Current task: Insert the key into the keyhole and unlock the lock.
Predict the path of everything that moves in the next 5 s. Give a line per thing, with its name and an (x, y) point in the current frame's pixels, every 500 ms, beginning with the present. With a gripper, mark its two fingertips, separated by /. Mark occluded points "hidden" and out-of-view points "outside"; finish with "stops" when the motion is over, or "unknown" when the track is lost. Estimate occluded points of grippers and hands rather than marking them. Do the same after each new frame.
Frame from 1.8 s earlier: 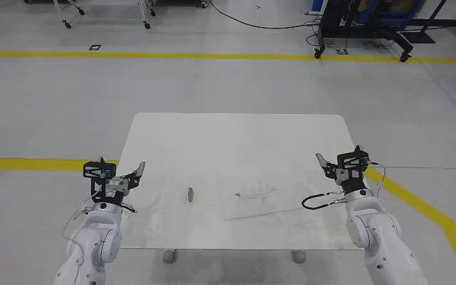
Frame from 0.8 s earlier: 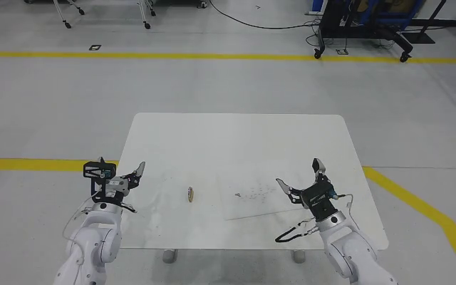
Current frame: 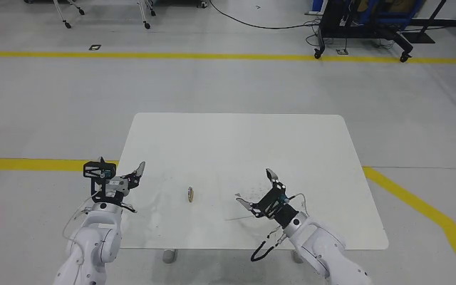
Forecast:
white paper sheet: (259, 190) (259, 190) (259, 190) (259, 190) (259, 189) (259, 187) (259, 187) (259, 185) (259, 182) (259, 178) (263, 172)
robot's left gripper: (102, 159)/(148, 164) (102, 159)/(148, 164) (102, 159)/(148, 164) (102, 159)/(148, 164) (102, 159)/(148, 164) (102, 159)/(148, 164) (120, 136)/(167, 153) (206, 123)/(231, 153) (223, 138)/(239, 170) (221, 138)/(236, 170) (213, 123)/(236, 151)
robot's right gripper: (236, 202)/(268, 169) (231, 206)/(257, 172) (234, 215)/(244, 181) (236, 194)/(237, 194) (235, 189)/(236, 189) (235, 184)/(235, 184) (235, 184)/(235, 184) (235, 184)/(235, 184) (233, 183)/(234, 182) (238, 176)/(239, 175) (244, 171)/(244, 171)

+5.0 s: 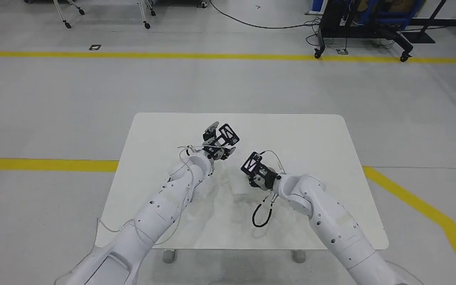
small silver key: hidden hidden hidden (258, 157) (258, 157) (252, 159) (245, 161) (240, 162) (238, 162) (240, 158) (249, 152)
robot's left gripper: (213, 123)/(236, 151) (216, 137)/(234, 168) (220, 142)/(236, 173) (203, 117)/(228, 145) (189, 108)/(218, 135) (189, 108)/(218, 135) (182, 109)/(210, 127) (223, 131)/(223, 143) (232, 135)/(230, 148) (227, 146)/(231, 157) (235, 146)/(231, 155)
robot's right gripper: (244, 171)/(244, 171) (245, 169)/(245, 168) (245, 165)/(245, 165) (257, 156)/(257, 155) (256, 156)/(257, 156) (249, 150)/(249, 150) (249, 150)/(249, 150) (244, 158)/(244, 158) (242, 158)/(242, 158) (246, 153)/(246, 153) (258, 147)/(258, 147)

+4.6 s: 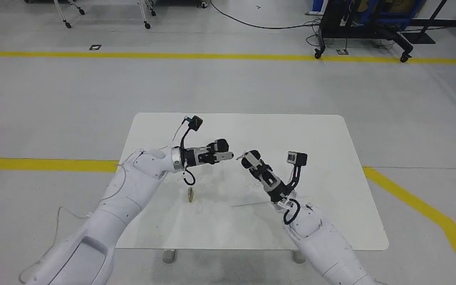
small silver key: (241, 157) (250, 151) (247, 152) (244, 152) (243, 150) (241, 154) (240, 170) (242, 187) (242, 194) (241, 196) (243, 193)
robot's left gripper: (228, 145)/(231, 155) (238, 148)/(234, 157) (241, 153)/(241, 154) (243, 155)/(243, 156) (242, 153)/(242, 153) (240, 149)/(240, 149) (238, 165)/(238, 165) (239, 189)/(239, 189) (240, 193)/(240, 193) (240, 196)/(240, 196) (241, 192)/(241, 194)
robot's right gripper: (246, 153)/(246, 153) (254, 149)/(254, 149) (251, 149)/(250, 149) (248, 151)/(248, 151) (248, 152)/(247, 151) (254, 157)/(250, 154) (243, 196)/(251, 172) (252, 199)/(253, 180) (246, 197)/(246, 189) (243, 195)/(242, 194) (244, 194)/(244, 194)

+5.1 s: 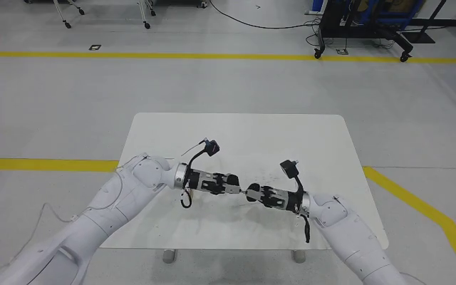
small silver key: (244, 192) (260, 182) stops
brass padlock: (190, 195) (190, 195) hidden (190, 195) hidden hidden hidden hidden hidden (206, 177) (215, 171)
robot's left gripper: (239, 185)/(240, 191) (232, 173)/(234, 188) (193, 169)/(217, 192) (168, 194)/(201, 208) (187, 193)/(198, 197) (194, 196)/(195, 196) (194, 195)/(195, 196) (190, 191)/(201, 195) (196, 190)/(197, 190) (209, 170)/(209, 170) (216, 162)/(216, 162)
robot's right gripper: (246, 192)/(246, 192) (265, 182)/(265, 182) stops

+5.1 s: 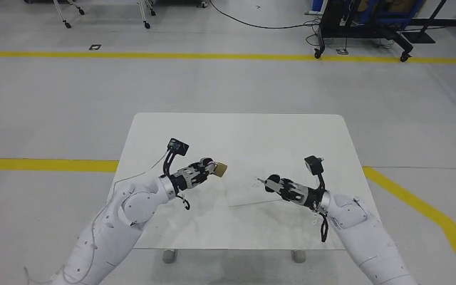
small silver key: (262, 181) (245, 167) (236, 160) (234, 159) (238, 161) (246, 167) (243, 173) (248, 168) (246, 169) (247, 168) (248, 165)
brass padlock: (218, 169) (226, 177) (225, 178) (225, 176) (225, 167) (229, 163) (235, 161) (238, 158) stops
robot's left gripper: (216, 164)/(217, 164) (228, 171)/(228, 171) (228, 169)/(228, 169) (230, 166)/(230, 166) (228, 160)/(228, 160) (231, 156)/(231, 156) (240, 154)/(240, 154) stops
robot's right gripper: (265, 182)/(265, 182) (239, 164)/(239, 164) (235, 160)/(235, 160) (235, 162)/(235, 162) (237, 162)/(237, 162) (250, 166)/(250, 166) (245, 175)/(245, 175) (250, 169)/(250, 169) (247, 170)/(248, 170) (251, 168)/(251, 168) (252, 165)/(252, 165)

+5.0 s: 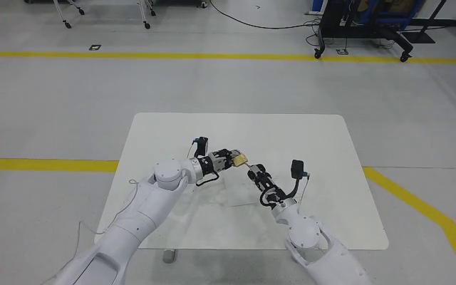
small silver key: (248, 165) (248, 165) (247, 164) (246, 163) (245, 163) (243, 163) (241, 159) stops
robot's left gripper: (242, 153)/(242, 152) (239, 150)/(239, 150) (240, 151)/(240, 151) (241, 152)/(241, 152) (241, 153)/(241, 153) (240, 151)/(240, 151) (239, 150)/(239, 149) (240, 148)/(240, 147) (242, 148)/(242, 148) (238, 142)/(238, 142) (242, 145)/(241, 145)
robot's right gripper: (252, 165)/(252, 165) (252, 163)/(252, 163) (250, 162)/(250, 162) (248, 162)/(248, 162) (247, 161)/(247, 161) (252, 152)/(257, 169) (268, 143)/(255, 158) (243, 153)/(243, 153) (239, 155)/(239, 155) (245, 157)/(243, 164) (241, 160)/(237, 171)

